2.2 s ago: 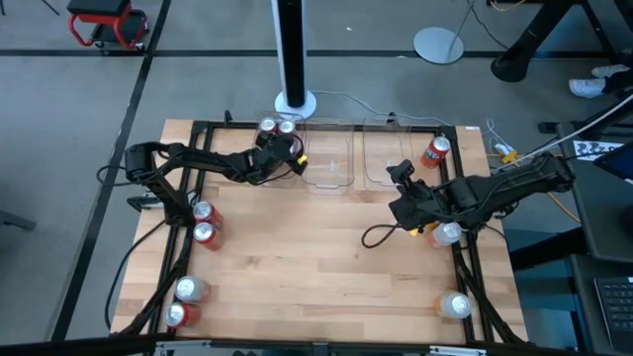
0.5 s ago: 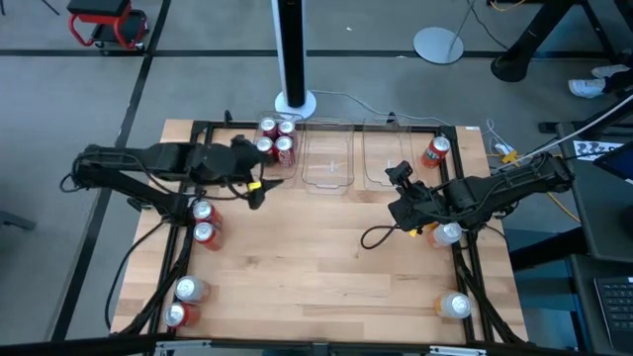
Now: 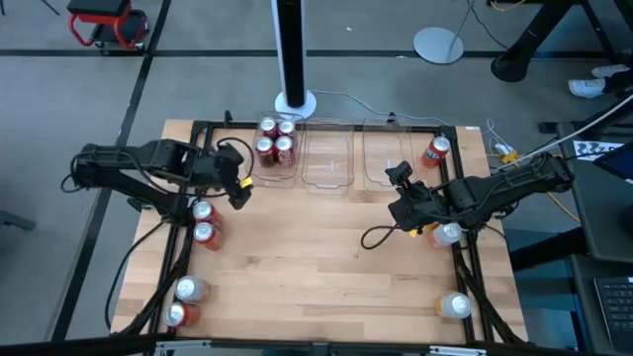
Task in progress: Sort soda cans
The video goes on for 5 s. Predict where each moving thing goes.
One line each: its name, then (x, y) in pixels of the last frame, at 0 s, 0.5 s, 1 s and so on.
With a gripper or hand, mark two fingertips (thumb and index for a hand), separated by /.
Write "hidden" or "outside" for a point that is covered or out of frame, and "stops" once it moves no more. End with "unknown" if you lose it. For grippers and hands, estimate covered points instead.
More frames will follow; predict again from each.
red soda can: (208, 215) (208, 215) (208, 215) (208, 215) (207, 215) (202, 218) (201, 219) (211, 216) (240, 212) (270, 222) (291, 224)
robot's left gripper: (239, 169)/(252, 185) (220, 175)/(234, 191) (221, 186)/(233, 204) (208, 198)/(219, 215) (208, 196)/(218, 214) (194, 206)/(204, 223) (195, 206)/(204, 222) (205, 204)/(213, 219) (229, 202)/(237, 216) (262, 210)/(266, 227) (283, 211)/(286, 228)
robot's right gripper: (396, 188)/(386, 172) (396, 187)/(386, 171) (396, 187)/(386, 170) (397, 185)/(386, 169) (398, 187)/(387, 172) (396, 189)/(385, 174) (396, 189)/(385, 174) (396, 189)/(385, 174) (396, 190)/(384, 175) (372, 218)/(361, 203) (356, 234)/(347, 219)

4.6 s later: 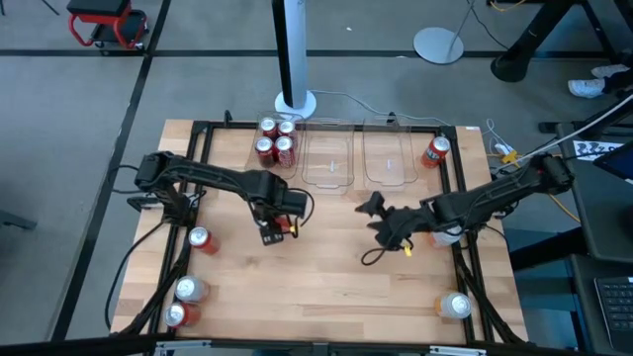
red soda can: (276, 223) (296, 225) (316, 227) (320, 225) (325, 217) (330, 208) (333, 192) (331, 144) (336, 126) stops
hand on the left: outside outside outside outside outside outside outside outside (298, 354)/(290, 341) (299, 347)/(292, 331) (302, 341)/(295, 322)
robot's left gripper: (267, 210)/(270, 227) (289, 211)/(292, 228) (303, 212)/(305, 230) (312, 212)/(313, 229) (319, 212)/(319, 230) (324, 210)/(325, 227) (333, 173)/(336, 192) (325, 119)/(333, 135) (330, 111)/(338, 126) (333, 106)/(342, 120) (334, 117)/(341, 130)
robot's right gripper: (367, 225)/(355, 211) (351, 237)/(343, 224) (335, 231)/(335, 230) (333, 231)/(333, 231) (332, 232)/(332, 231) (332, 231)/(332, 231) (343, 237)/(343, 237) (347, 232)/(347, 231) stops

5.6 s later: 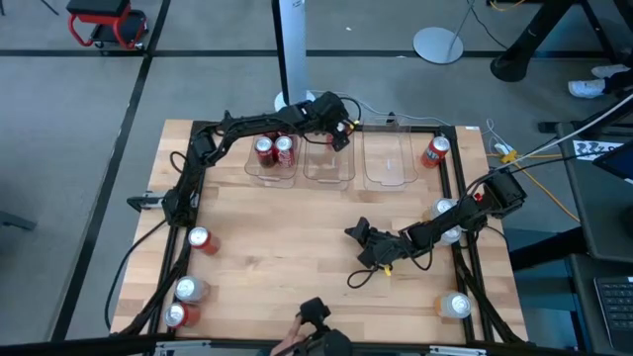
hand on the left: (307, 337)/(299, 317) (304, 349)/(296, 332) outside outside outside outside outside outside outside outside outside
robot's left gripper: (337, 116)/(346, 131) (336, 112)/(345, 127) (316, 124)/(323, 143) (305, 143)/(313, 162) (299, 141)/(308, 160) stops
robot's right gripper: (346, 232)/(346, 232) (346, 232)/(346, 231) (346, 232)/(345, 232) (352, 209)/(352, 209) (387, 145)/(385, 142) (427, 136)/(420, 118) (437, 143)/(430, 123) (440, 150)/(434, 133) (446, 153)/(440, 137) (442, 152)/(435, 136) (442, 157)/(436, 140)

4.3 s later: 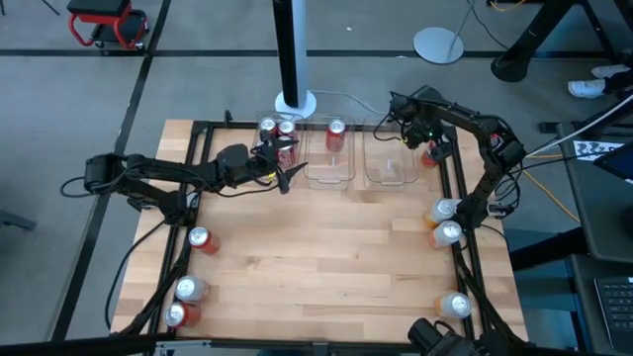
red soda can: (435, 152) (436, 152) (436, 152) hidden hidden hidden (359, 133) (341, 146) (342, 150) stops
robot's right gripper: (445, 150)/(439, 134) (442, 155)/(436, 138) (442, 157)/(436, 140) (443, 154)/(437, 140) (441, 140)/(433, 126) (418, 121)/(411, 104) (367, 127)/(353, 114) (358, 141)/(342, 134) (357, 143)/(342, 138) (355, 149)/(339, 145) (356, 149)/(337, 144)

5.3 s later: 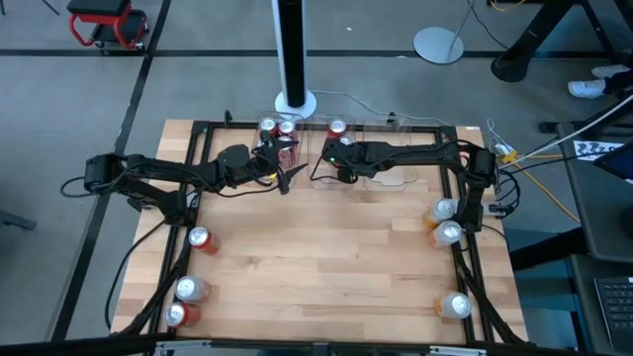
robot's left gripper: (300, 143)/(307, 163) (300, 143)/(307, 163) (300, 144)/(308, 163) (304, 153)/(310, 174) (298, 176)/(303, 195) (254, 177)/(266, 191) (224, 197)/(237, 213) (221, 210)/(230, 230) (207, 223)/(214, 243) (198, 224)/(205, 243) (195, 223)/(202, 242)
robot's right gripper: (355, 148)/(336, 143) (353, 148)/(333, 144) (358, 188)/(340, 176) (347, 235)/(333, 225) (346, 238)/(336, 229) (352, 235)/(342, 228) stops

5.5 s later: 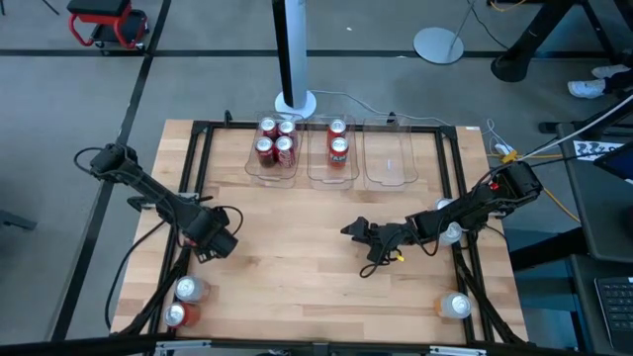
red soda can: (197, 238) (196, 239) (196, 239) (196, 239) hidden hidden hidden hidden (313, 138) (318, 133) (319, 134)
robot's left gripper: (195, 222)/(203, 241) (194, 222)/(205, 244) (194, 221)/(205, 243) (193, 228)/(201, 250) (195, 231)/(202, 249) (216, 226)/(225, 243) (251, 188)/(261, 205) (289, 155)/(297, 172) (303, 122)/(311, 139) stops

